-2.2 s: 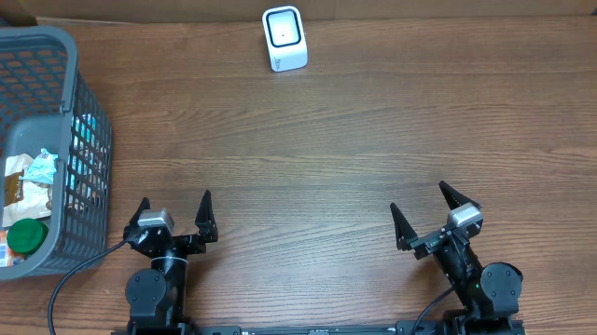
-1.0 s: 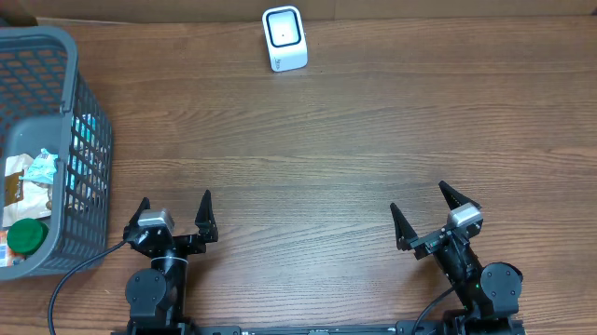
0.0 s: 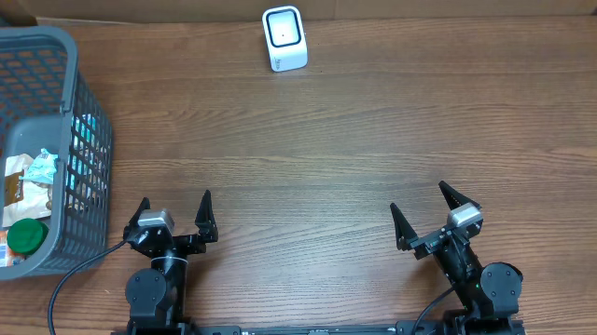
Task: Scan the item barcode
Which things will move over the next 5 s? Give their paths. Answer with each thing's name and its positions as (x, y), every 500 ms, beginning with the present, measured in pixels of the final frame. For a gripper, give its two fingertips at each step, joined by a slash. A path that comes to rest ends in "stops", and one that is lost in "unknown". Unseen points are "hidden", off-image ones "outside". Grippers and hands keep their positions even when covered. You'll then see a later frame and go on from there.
robot's left gripper: (155, 198)/(203, 194) (155, 198)/(203, 194) (155, 198)/(203, 194) (155, 198)/(203, 194) (174, 195)/(219, 198) (177, 185)/(225, 195) (171, 134)/(224, 144) (176, 88)/(226, 99) outside/(43, 88) outside/(8, 159) outside/(20, 202)

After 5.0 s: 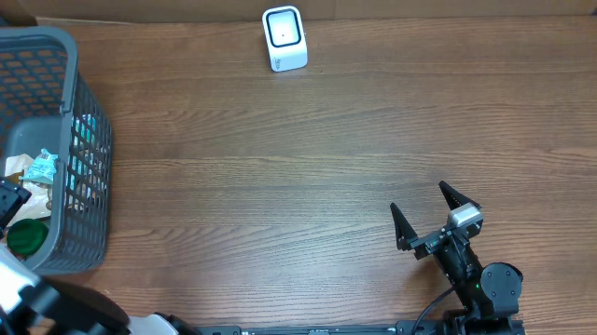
green-lidded jar: (28, 236) (28, 236) (28, 236) (28, 236) (28, 236) (29, 225) (25, 170) (14, 71) (155, 84) (195, 107) (236, 130)
robot's left gripper: outside/(20, 202) (2, 245)/(32, 209) (16, 250)/(46, 216) (27, 252)/(56, 220) (37, 242)/(56, 220) (39, 238)/(55, 218) (4, 191)/(19, 169) outside/(12, 71) (141, 93)/(167, 86) (214, 118)/(238, 117) (245, 130)/(267, 132)

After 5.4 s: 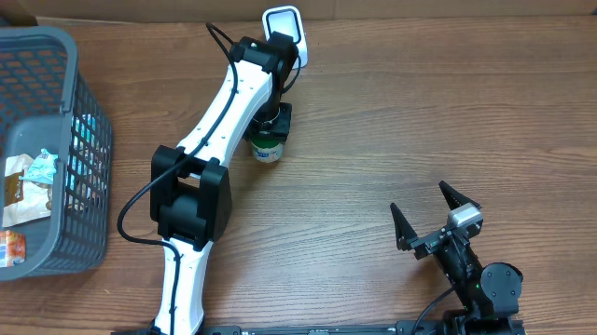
teal snack packet: (42, 167) (42, 167) (42, 167) (42, 167) (42, 167) (42, 167) (42, 167) (42, 167) (35, 151) (25, 130) (111, 132)
robot's left gripper: (258, 139)/(278, 141) (260, 150)/(281, 151) (251, 133)/(293, 134) (89, 69)/(145, 41) outside (19, 198)/(40, 165) (52, 188)/(68, 166) (62, 183)/(75, 166) (64, 176)/(65, 176) (40, 156)/(40, 156) (26, 61)/(26, 61)

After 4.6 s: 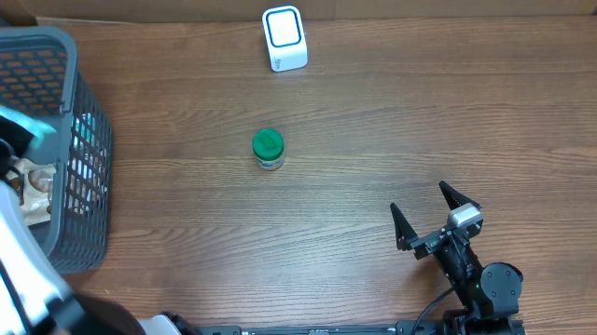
teal snack packet: (23, 126) (133, 134) (242, 142) (328, 151) (322, 164) stops
beige and brown pouch: (32, 193) (32, 193) (32, 193) (32, 193) (32, 193) (32, 193) (32, 193) (32, 192) (35, 181) (40, 158) (49, 142)
robot's left gripper: (11, 135)/(11, 135) (82, 58)/(82, 58) (295, 113)/(296, 113) (317, 155)/(329, 153) (307, 132)/(333, 127) (106, 100)/(130, 77) (21, 187)/(28, 155) (65, 219)/(72, 180) (64, 213)/(71, 176) (52, 176)/(63, 147) (77, 145)/(86, 132)

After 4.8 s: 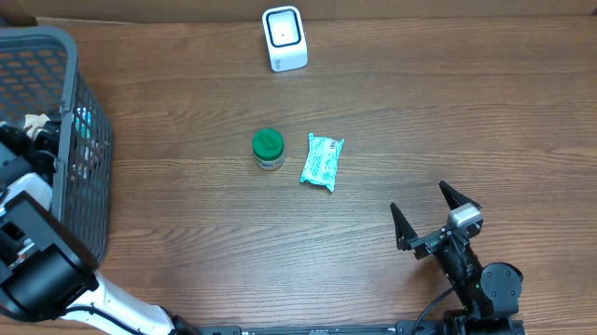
beige and brown pouch: (45, 146) (54, 137) (58, 131) (45, 114) (149, 104) (285, 132) (326, 131) (363, 158) (378, 168) stops
grey plastic basket: (47, 151) (53, 141) (60, 140) stops
teal and white tissue pack: (83, 123) (93, 115) (102, 115) (104, 120) hidden (104, 120) stops
robot's left gripper: (62, 155)/(77, 128) (89, 138)/(91, 134) (81, 138)/(82, 135) (13, 96)/(17, 93) (167, 113)/(170, 113) (285, 136)/(294, 138) (330, 136)/(334, 136) (356, 160)/(374, 157) (331, 128)/(351, 123) (165, 43)/(190, 31) (21, 106)/(45, 79)

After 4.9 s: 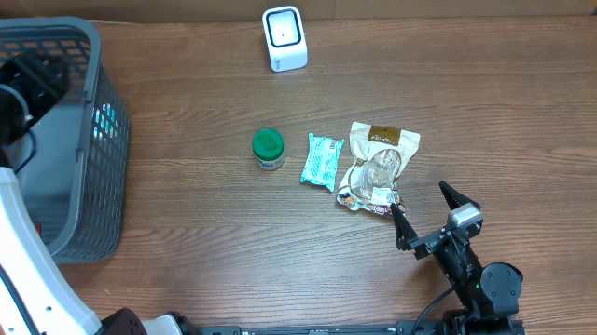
teal and white tissue pack: (104, 120) (104, 120) (104, 120) (104, 120) (104, 120) (105, 130) (105, 136) (105, 136) (103, 134) (70, 98) (60, 61)
robot's left gripper: (38, 93)/(61, 68) (37, 124)/(52, 107) (85, 122)/(98, 114) (103, 133)/(113, 126) (109, 133)/(109, 133) (90, 130)/(90, 130) (71, 134)/(82, 126) (100, 150)/(115, 136) (111, 143)/(112, 143) (63, 99)/(63, 99) (122, 88)/(123, 88)

